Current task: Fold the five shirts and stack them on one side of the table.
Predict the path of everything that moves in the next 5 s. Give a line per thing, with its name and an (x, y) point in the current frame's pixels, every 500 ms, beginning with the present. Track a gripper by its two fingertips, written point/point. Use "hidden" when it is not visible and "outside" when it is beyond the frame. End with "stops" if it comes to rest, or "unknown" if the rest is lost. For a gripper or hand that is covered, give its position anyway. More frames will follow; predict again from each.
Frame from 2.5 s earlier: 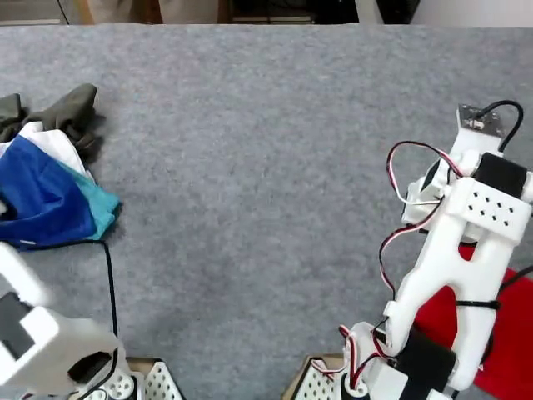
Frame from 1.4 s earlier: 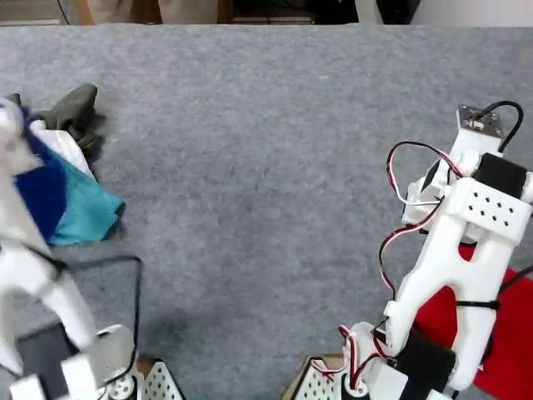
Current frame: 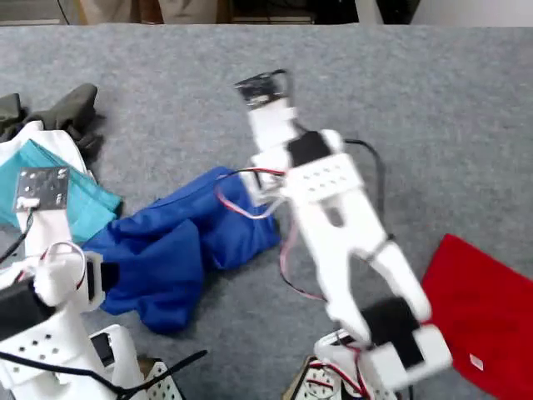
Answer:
blue T-shirt: (179, 246) (193, 246) (207, 246) (222, 246) (242, 247) (255, 247) (257, 245) (258, 244) (260, 243) (262, 243) (264, 240)
left gripper: (117, 270)/(107, 275) (109, 268)/(99, 273) (100, 266)/(91, 271) (97, 260)/(87, 266) (113, 235)/(99, 246) (132, 215)/(110, 230) (148, 206)/(117, 224) (146, 215)/(122, 232) (146, 216)/(127, 232) (148, 215)/(136, 222) (151, 204)/(143, 207)
right gripper: (268, 198)/(283, 195) (292, 205)/(305, 203) (316, 213)/(326, 212) (342, 219)/(351, 219) (380, 222)/(389, 223) (402, 220)/(411, 222) (399, 216)/(408, 217) (398, 211)/(407, 213) (399, 209)/(408, 210) stops

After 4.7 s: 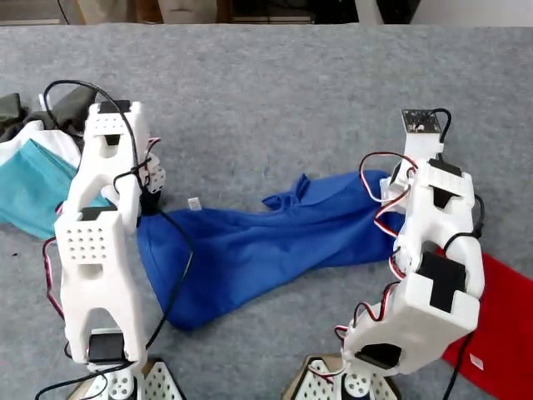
blue T-shirt: (262, 242) (264, 226) (263, 190) (265, 178) (279, 210) (271, 257) stops
left gripper: (149, 214)/(140, 217) (148, 185)/(141, 188) (137, 143)/(131, 146) (125, 132)/(118, 135) (122, 158)/(116, 161) (128, 179)/(122, 182) (118, 184)/(112, 187) (108, 189)/(102, 192) (103, 194)/(97, 196) (108, 199)/(101, 202) (108, 200)/(102, 202)
right gripper: (399, 208)/(408, 210) (404, 187)/(413, 189) (414, 140)/(424, 142) (414, 124)/(426, 126) (396, 152)/(413, 157) (360, 243)/(381, 242) (350, 242)/(376, 240) (341, 241)/(370, 239) (335, 241)/(362, 239) (336, 221)/(353, 220) (328, 181)/(351, 178)

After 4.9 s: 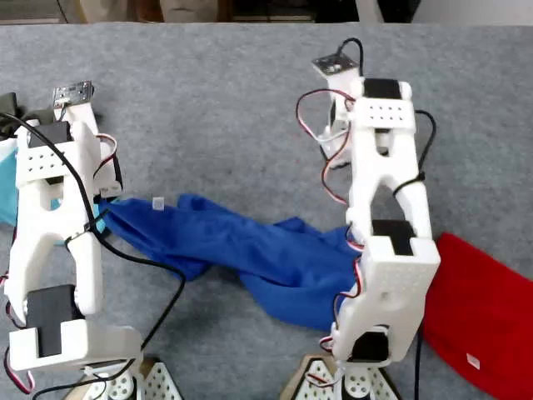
blue T-shirt: (268, 259) (268, 259) (268, 259) (268, 259) (268, 259) (268, 259) (268, 258) (271, 250) (276, 236) stops
right gripper: (331, 169)/(355, 167) (313, 228)/(335, 222) (318, 226)/(337, 222) (300, 236)/(319, 230) (294, 234)/(310, 228) (291, 227)/(305, 224) (289, 221)/(299, 219) (291, 196)/(299, 195) (288, 152)/(300, 153) (294, 147)/(313, 149) (310, 151)/(328, 153)

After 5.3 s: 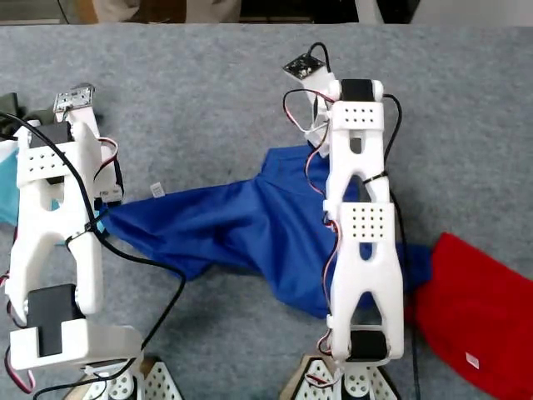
blue T-shirt: (277, 233) (277, 233) (277, 233) (277, 233) (277, 218) (296, 173) (291, 197) (289, 218) (291, 216) (269, 192) (246, 168)
left gripper: (109, 204)/(102, 207) (109, 204)/(102, 207) (109, 204)/(102, 207) (109, 204)/(102, 207) (97, 173)/(91, 175) (112, 127)/(105, 132) (51, 140)/(47, 144) (1, 152)/(0, 156) (7, 155)/(6, 159) (40, 115)/(37, 119) (73, 76)/(67, 79)
right gripper: (320, 153)/(337, 155) (324, 154)/(338, 156) (328, 155)/(339, 156) (331, 156)/(340, 157) (341, 122)/(350, 123) (433, 60)/(445, 60) (489, 91)/(494, 94) (531, 113)/(531, 117) (521, 88)/(522, 92) (460, 52)/(466, 54) (399, 15)/(410, 15)

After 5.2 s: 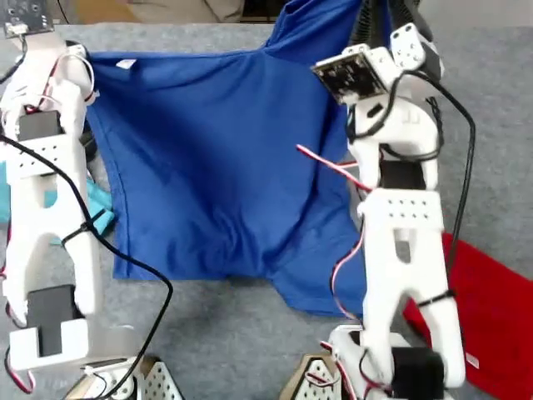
blue T-shirt: (237, 158) (235, 155) (242, 183) (243, 219) (249, 207) (256, 202) (264, 226) (272, 251) (281, 258) (284, 197) (273, 183)
left gripper: (87, 60)/(79, 63) (77, 65)/(69, 68) (84, 113)/(76, 116) (81, 167)/(74, 170) (87, 154)/(79, 158) (86, 148)/(78, 153) (55, 174)/(50, 178) (24, 200)/(22, 203) (0, 213)/(0, 216) (0, 179)/(0, 180) (0, 175)/(0, 177)
right gripper: (375, 0)/(388, 0) (392, 8)/(406, 7) (386, 64)/(399, 59) (378, 156)/(390, 148) (400, 125)/(414, 119) (426, 106)/(440, 101) (464, 133)/(473, 130) (502, 161)/(506, 160) (531, 162)/(531, 162) (531, 66)/(531, 66) (528, 55)/(531, 55)

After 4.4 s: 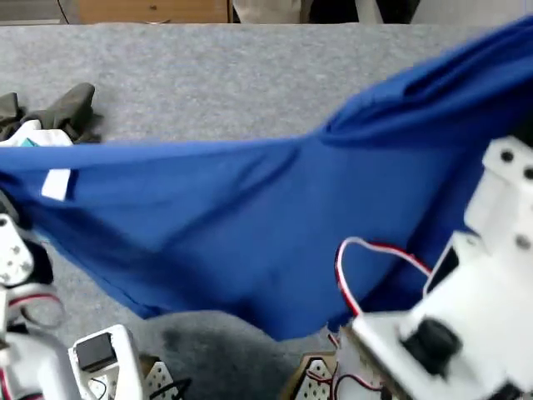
blue T-shirt: (287, 204) (271, 171) (283, 229) (271, 212) (257, 162) (233, 150) (237, 169) (240, 189) (243, 208) (246, 211) (249, 214)
left gripper: (0, 183)/(0, 185) (0, 161)/(0, 162) (0, 233)/(0, 235) (0, 177)/(0, 179) (65, 107)/(55, 105) (66, 33)/(57, 32) (82, 76)/(74, 77) (99, 120)/(91, 122) (115, 164)/(107, 167) (118, 196)/(110, 199) (121, 228)/(113, 231)
right gripper: (531, 75)/(531, 75) (527, 29)/(531, 29) (531, 158)/(531, 158) (530, 46)/(531, 46) (418, 0)/(433, 0) (385, 0)/(397, 0) (379, 62)/(390, 63) (374, 123)/(383, 126) (369, 185)/(376, 188) (369, 227)/(376, 230) (369, 268)/(376, 272)

